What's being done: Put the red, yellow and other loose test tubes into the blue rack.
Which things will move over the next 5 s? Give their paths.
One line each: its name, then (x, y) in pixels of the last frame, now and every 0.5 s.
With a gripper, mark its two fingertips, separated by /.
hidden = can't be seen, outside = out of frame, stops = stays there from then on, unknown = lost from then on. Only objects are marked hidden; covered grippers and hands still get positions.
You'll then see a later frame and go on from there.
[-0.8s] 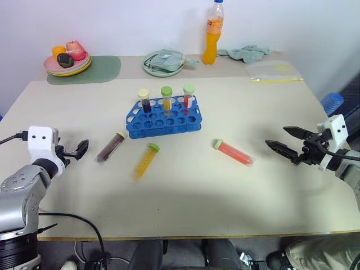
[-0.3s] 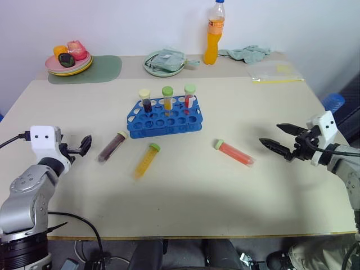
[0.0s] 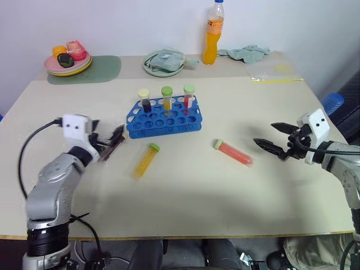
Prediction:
red test tube with green cap: (234, 152) (235, 153) (235, 151) (210, 119) (184, 88) (182, 96) (180, 101) (181, 107) (184, 111) stops
yellow test tube with green cap: (146, 161) (147, 161) hidden hidden (141, 161) (139, 162) (137, 162) (137, 162) (139, 162) (142, 161) (139, 152)
left gripper: (100, 120)/(124, 124) (166, 143)/(179, 165) (176, 149)/(189, 174) (158, 139)/(174, 158) (140, 128)/(158, 142) (137, 129)/(156, 142) (136, 131)/(155, 145) (136, 133)/(154, 146) (131, 137)/(151, 149) (132, 152)/(151, 162) (134, 147)/(146, 152)
right gripper: (253, 139)/(271, 124) (223, 151)/(238, 134) (226, 151)/(236, 140) (202, 116)/(213, 110) (178, 82)/(191, 80) (175, 91)/(187, 88) (174, 95)/(185, 92) (172, 96)/(186, 90) (183, 105)/(202, 90) (193, 151)/(202, 127) (191, 163)/(198, 137)

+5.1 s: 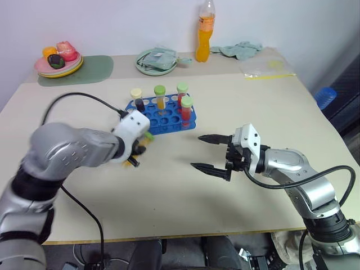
red test tube with green cap: (186, 111) (195, 112) (192, 112) (192, 112) (191, 112) (191, 112) (192, 112) (188, 111) (189, 111) stops
yellow test tube with green cap: (138, 150) (147, 103) (166, 103) (170, 107) (169, 111) (168, 114) (169, 114) (165, 115) (166, 115) stops
dark test tube with cream cap: hidden (114, 146) (111, 146) (111, 146) (110, 147) (110, 147) (111, 146) (107, 147) (88, 120) (113, 106) (145, 106)
left gripper: (134, 145)/(145, 149) (143, 96)/(156, 99) (161, 95)/(172, 98) (165, 98)/(178, 100) (158, 94)/(176, 99) (141, 85)/(166, 92) (84, 110)/(111, 118) (99, 140)/(119, 150) (83, 115)/(96, 121) (108, 101)/(120, 104) (139, 99)/(151, 101)
right gripper: (190, 164)/(197, 138) (187, 163)/(197, 139) (187, 159)/(198, 138) (187, 158)/(199, 137) (187, 158)/(199, 136) (187, 157)/(199, 136) (188, 155)/(200, 134) (184, 157)/(196, 136) (182, 159)/(194, 138) stops

